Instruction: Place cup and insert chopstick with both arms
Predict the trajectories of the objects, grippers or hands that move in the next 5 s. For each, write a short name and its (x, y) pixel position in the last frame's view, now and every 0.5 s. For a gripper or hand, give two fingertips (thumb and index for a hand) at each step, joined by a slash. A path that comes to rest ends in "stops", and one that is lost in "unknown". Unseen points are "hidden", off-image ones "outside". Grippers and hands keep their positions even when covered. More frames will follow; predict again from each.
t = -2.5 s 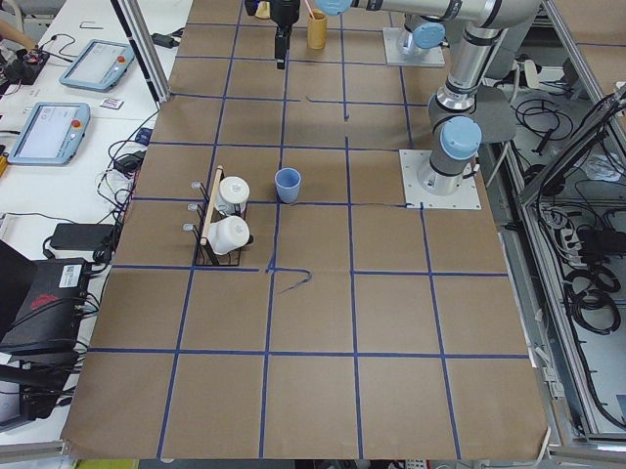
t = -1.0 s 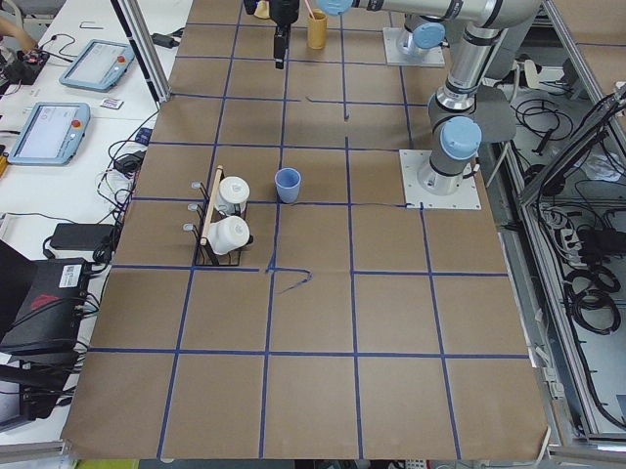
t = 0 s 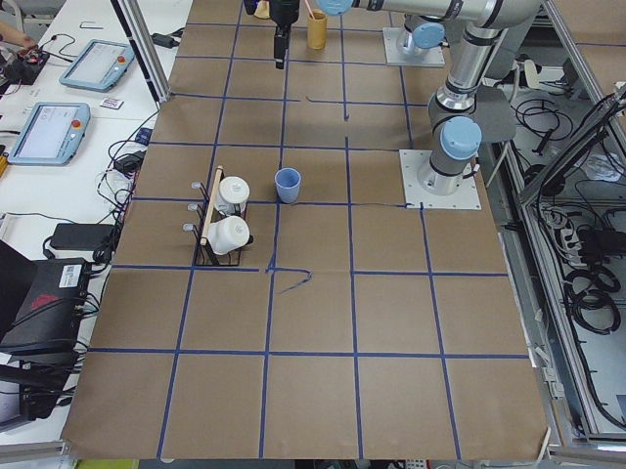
light blue cup: (288, 185) (288, 185) (288, 185) (288, 185) (288, 185) (288, 185) (289, 184) (290, 181) (286, 174) (290, 142) (300, 109)
human hand: (30, 48)/(36, 48) (32, 51)/(38, 51) (33, 48)/(39, 48) (34, 46)/(40, 46) outside outside outside outside (21, 59)/(26, 57) stops
robot's left gripper: (280, 70)/(284, 51) (280, 71)/(283, 53) (279, 78)/(283, 59) (281, 112)/(288, 93) (288, 161)/(295, 142) (292, 173)/(299, 155) (295, 174)/(299, 161) (294, 169)/(295, 168) (290, 161)/(290, 160) (285, 123)/(285, 122) (293, 90)/(293, 89)

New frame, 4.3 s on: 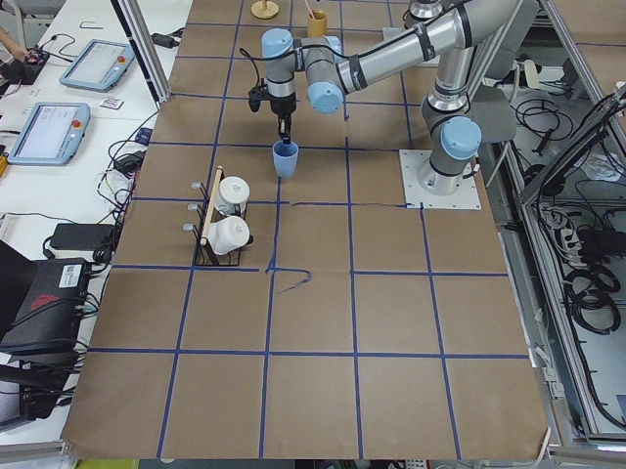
light blue cup: (285, 158) (295, 125) (306, 93) (323, 85) stops
robot's left gripper: (288, 143)/(288, 142) (286, 105)/(286, 104) (304, 80)/(304, 80) (322, 73)/(321, 73) (325, 75)/(325, 75) (324, 75)/(323, 75) (322, 77)/(319, 69) (301, 61)/(296, 43) (291, 60)/(292, 39) (287, 76)/(289, 56) (278, 77)/(277, 57)
robot's right gripper: (321, 1)/outside outside outside outside (307, 0)/outside outside outside outside outside outside outside

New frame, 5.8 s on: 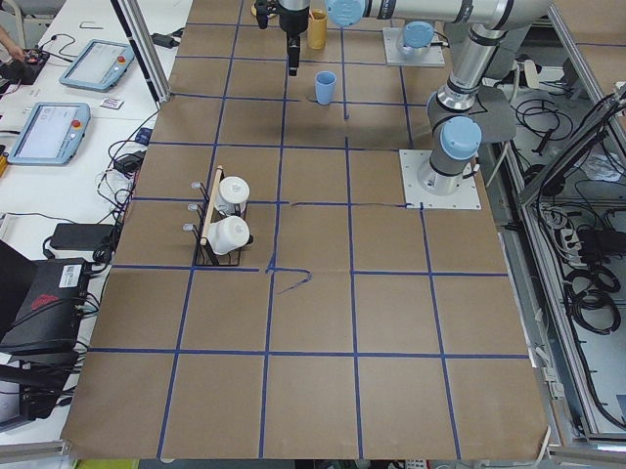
pink chopstick: (313, 17) (313, 17) (313, 17) hidden hidden hidden hidden (313, 4) (307, 14) (302, 24) (306, 39)
robot's right gripper: (304, 12)/outside (307, 6)/outside (309, 3)/outside (307, 2)/outside (305, 4)/(307, 0) (304, 4)/(305, 3) outside outside outside outside (296, 25)/(297, 24)

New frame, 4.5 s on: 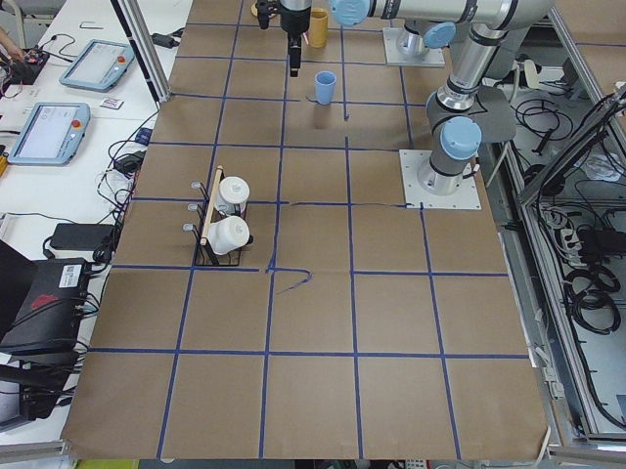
pink chopstick: (301, 24) (306, 40) (310, 54) (315, 55) (318, 59) (320, 67) stops
robot's right gripper: outside (297, 27)/(297, 26) (304, 36)/(305, 35) (309, 38)/(310, 37) (311, 42)/(312, 40) (313, 47)/(314, 45) (306, 45)/(312, 34) (289, 25)/(295, 11) (280, 4)/outside outside outside

